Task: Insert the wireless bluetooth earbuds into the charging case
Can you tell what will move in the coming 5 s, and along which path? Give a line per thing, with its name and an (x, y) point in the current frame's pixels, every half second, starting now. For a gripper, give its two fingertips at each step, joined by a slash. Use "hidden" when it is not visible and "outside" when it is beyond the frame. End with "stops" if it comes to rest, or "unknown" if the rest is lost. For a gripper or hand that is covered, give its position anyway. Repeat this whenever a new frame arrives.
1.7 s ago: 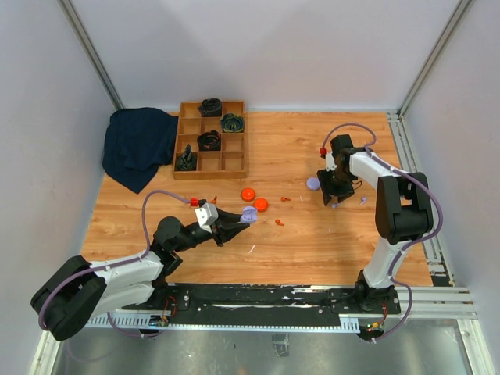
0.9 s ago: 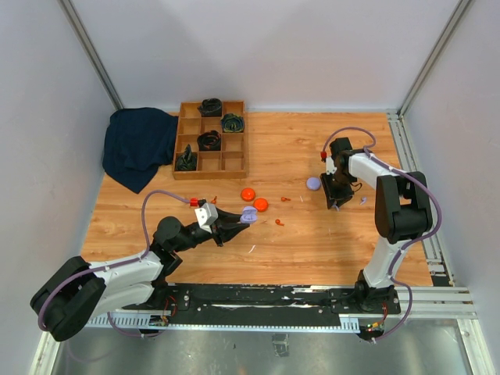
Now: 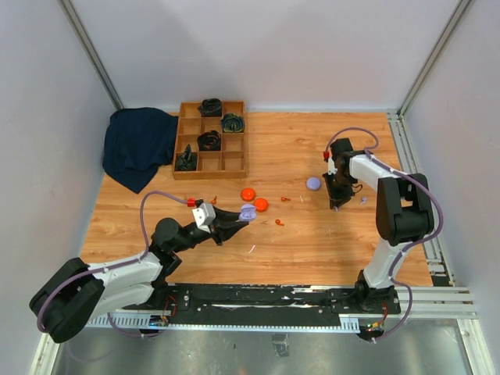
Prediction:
lavender charging case: (248, 213) (243, 209) (242, 203) (242, 200) (241, 198) (242, 198) (242, 198) (242, 198) (239, 200) (234, 201) (233, 201)
lavender earbud: (336, 208) hidden hidden hidden hidden hidden hidden hidden (236, 204) (231, 205) (231, 205)
robot's left gripper: (246, 216)/(248, 221) (242, 213)/(244, 218) (241, 206)/(244, 211) (242, 201)/(245, 206) (242, 201)/(245, 206) (242, 201)/(245, 206) (243, 201)/(246, 206) (243, 200)/(246, 205) (238, 204)/(241, 208) (232, 203)/(235, 208) (231, 204)/(235, 209)
robot's right gripper: (332, 207)/(336, 206) (323, 188)/(327, 188) (295, 179)/(299, 178) (259, 187)/(263, 184) (240, 193)/(244, 190) (238, 197)/(242, 194) (236, 200)/(241, 196) (238, 202)/(255, 189) (283, 179)/(309, 169) (328, 179)/(353, 180) (356, 192)/(373, 198)

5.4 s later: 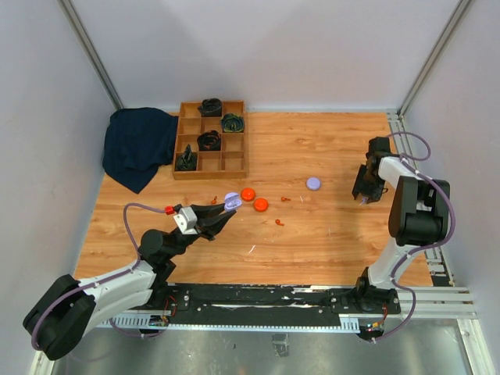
lavender earbud: (363, 201) (363, 201) (363, 202) (352, 201) (343, 198) hidden hidden hidden hidden hidden hidden
robot's right gripper: (357, 198)/(368, 202) (362, 197)/(368, 200) (362, 198)/(368, 200) (355, 202)/(359, 203) (335, 186)/(339, 186) (303, 175)/(307, 174) (266, 184)/(270, 181) (246, 193)/(249, 189) (240, 197)/(243, 193) (237, 201)/(240, 196) (237, 200)/(239, 196)

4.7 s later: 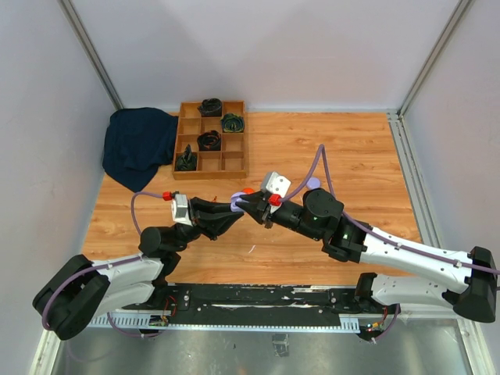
lavender charging case: (239, 202) (239, 202) (239, 201) (239, 201) (238, 200) (237, 200) (237, 200) (239, 202) (247, 208) stops
lavender earbud: hidden hidden hidden (242, 203) (242, 202) (241, 202) (241, 202) (244, 204) (251, 210) hidden hidden
robot's right gripper: (235, 202)/(238, 197) (238, 199)/(240, 195) (239, 201)/(241, 197) (237, 207)/(243, 196) (239, 209)/(255, 184) (236, 203)/(257, 176) (242, 200)/(265, 175) (253, 202)/(274, 175) (248, 225)/(257, 192) (245, 236)/(248, 202) (250, 235)/(253, 202)

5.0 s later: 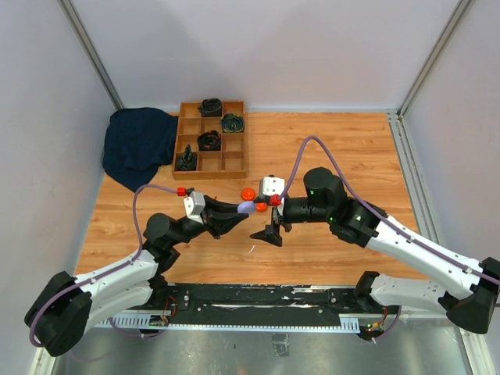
lavender charging case: (246, 208) (251, 213) (253, 220) (253, 223) (254, 222) (277, 206) (303, 194) (327, 191) (326, 191) (327, 191) hidden
robot's left gripper: (246, 208)/(248, 213) (250, 212)/(251, 218) (252, 219)/(252, 225) (253, 222)/(253, 228) (252, 217)/(253, 229) (240, 199)/(250, 223) (227, 199)/(243, 216) (219, 205)/(238, 214) (218, 206)/(238, 213) (221, 199)/(242, 203) (221, 213)/(243, 213)
robot's right gripper: (250, 235)/(253, 202) (256, 228)/(260, 201) (254, 228)/(255, 212) (254, 230)/(254, 221) (255, 228)/(255, 221) (272, 211)/(275, 205) (313, 201)/(318, 200) (321, 194)/(326, 196) (320, 188)/(333, 195) (306, 196)/(328, 198) (266, 209)/(286, 197)

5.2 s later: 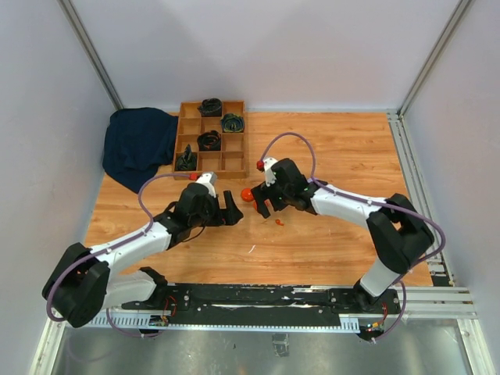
orange charging case: (261, 205) (261, 205) hidden (259, 209) hidden hidden hidden (242, 199) (240, 194) stops
robot's left gripper: (220, 215)/(242, 213) (216, 209)/(236, 207) (221, 210)/(238, 207) (230, 214)/(244, 214) (241, 220)/(248, 221) (248, 224)/(251, 224) (249, 223)/(251, 223) (242, 209)/(244, 210) (239, 197)/(240, 199) stops
robot's right gripper: (259, 209)/(277, 196) (255, 213)/(269, 200) (257, 212)/(265, 203) (258, 213)/(264, 200) (255, 227)/(256, 211) (251, 229)/(251, 212) (253, 233)/(252, 206) (258, 216)/(268, 186) (247, 205)/(259, 187) (241, 193)/(246, 184) (239, 190)/(240, 188)

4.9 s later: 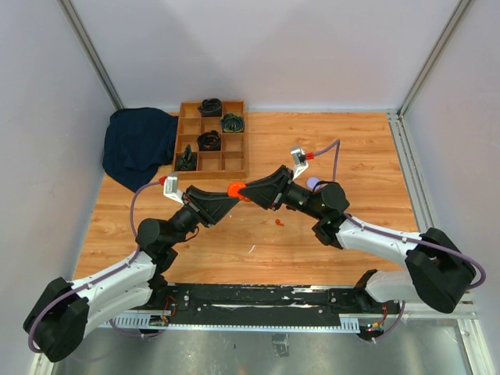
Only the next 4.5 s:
orange charging case: (237, 191) (241, 195) (253, 198) (258, 210) (256, 214) (254, 215) (252, 216) (251, 216) (249, 217) (248, 220)
robot's left gripper: (237, 195)/(238, 197) (236, 196)/(238, 204) (245, 204)/(248, 220) (254, 212)/(254, 228) (256, 217)/(256, 226) (256, 218)/(256, 224) (256, 218)/(256, 224) (255, 219)/(255, 225) (253, 220)/(253, 227) (252, 224)/(252, 230)
robot's right gripper: (239, 190)/(240, 187) (244, 193)/(245, 190) (255, 197)/(256, 192) (258, 210)/(259, 204) (255, 214)/(256, 208) (253, 216)/(253, 210) (251, 217)/(251, 211) (251, 217)/(252, 207) (252, 216)/(254, 200) (253, 213)/(257, 193)

